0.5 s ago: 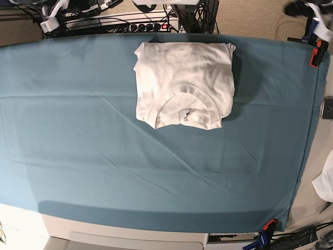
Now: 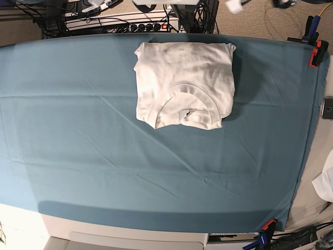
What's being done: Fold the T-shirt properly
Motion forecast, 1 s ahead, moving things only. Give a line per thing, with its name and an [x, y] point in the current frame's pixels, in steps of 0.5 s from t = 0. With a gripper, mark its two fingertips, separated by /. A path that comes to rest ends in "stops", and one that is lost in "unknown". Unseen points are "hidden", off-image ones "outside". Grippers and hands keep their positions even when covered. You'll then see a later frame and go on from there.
robot's left gripper: outside outside [259, 7]/[259, 7]

